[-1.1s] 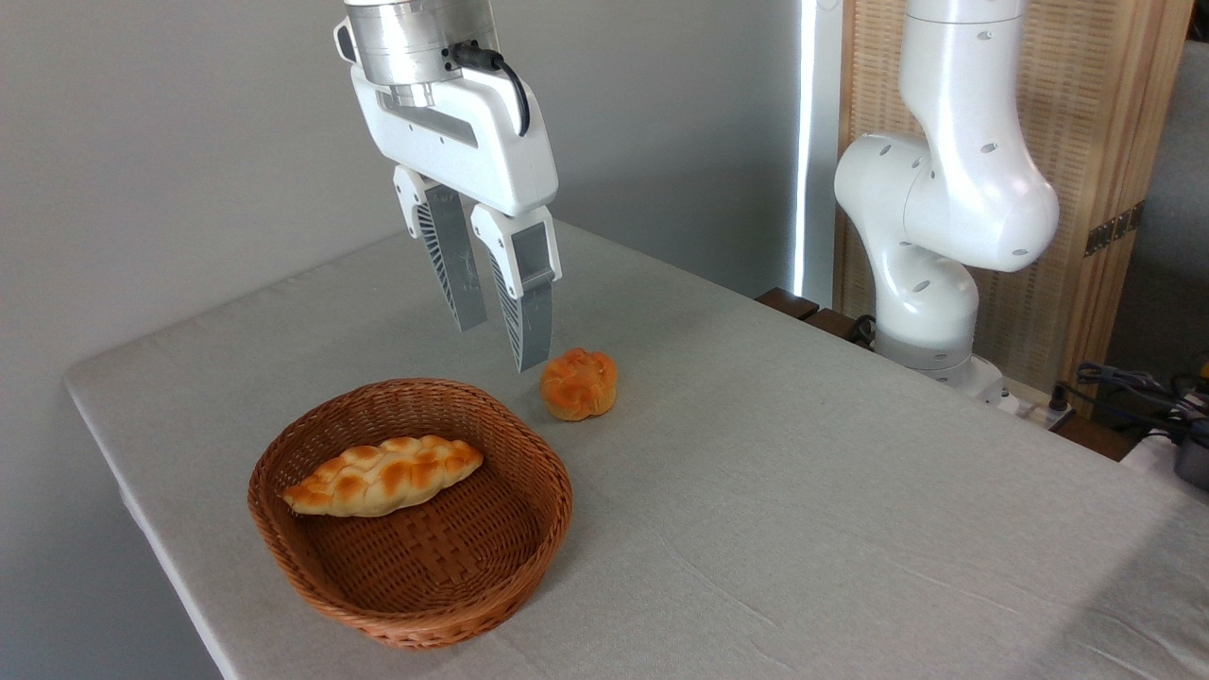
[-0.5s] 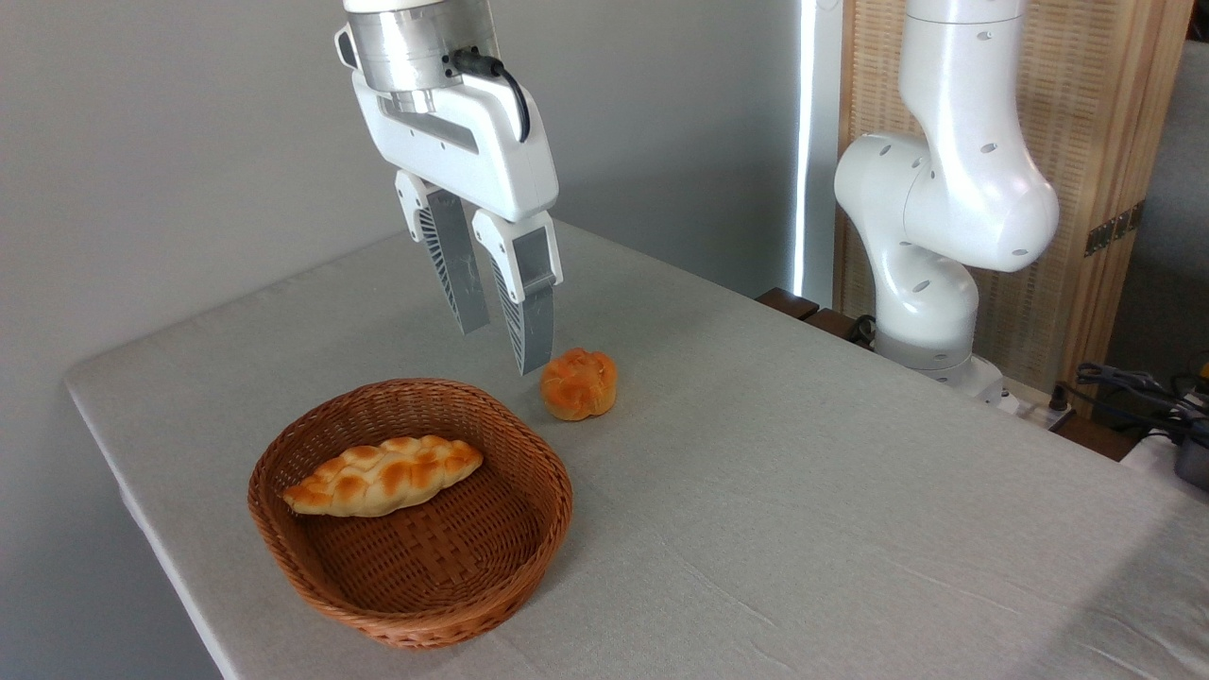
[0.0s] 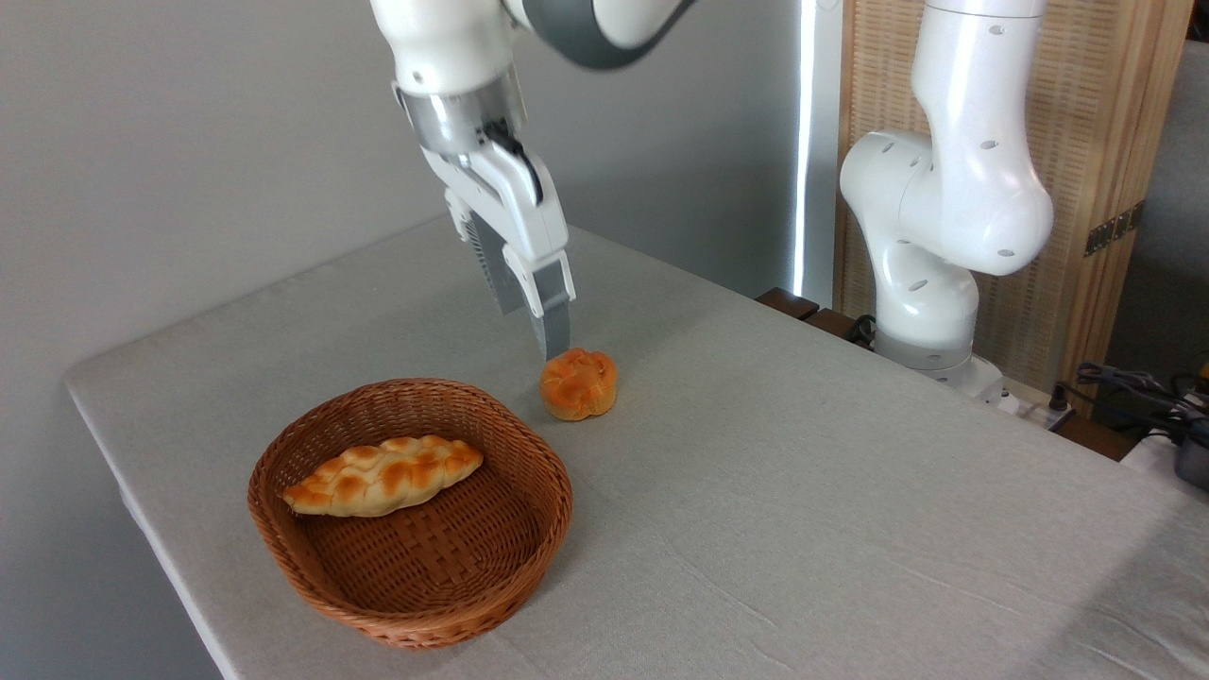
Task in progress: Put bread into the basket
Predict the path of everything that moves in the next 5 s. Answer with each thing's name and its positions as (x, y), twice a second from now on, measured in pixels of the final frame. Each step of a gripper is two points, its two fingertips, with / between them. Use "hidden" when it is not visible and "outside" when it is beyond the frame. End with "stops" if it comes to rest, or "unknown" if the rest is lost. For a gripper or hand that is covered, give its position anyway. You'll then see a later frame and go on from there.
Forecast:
round bread roll: (580, 383) (580, 383) (580, 383) (580, 383) (580, 382) (544, 354) (444, 453) (428, 493) (437, 510) (446, 527) (446, 527)
robot gripper: (555, 359)/(510, 314) (576, 382)/(537, 341) (597, 406)/(565, 368) (594, 403)/(568, 373) (589, 393)/(573, 376) (553, 362)/(541, 349) (452, 468)/(447, 449) (431, 496)/(419, 464) (434, 494)/(410, 448) (436, 493)/(402, 433) (489, 417)/(439, 369)

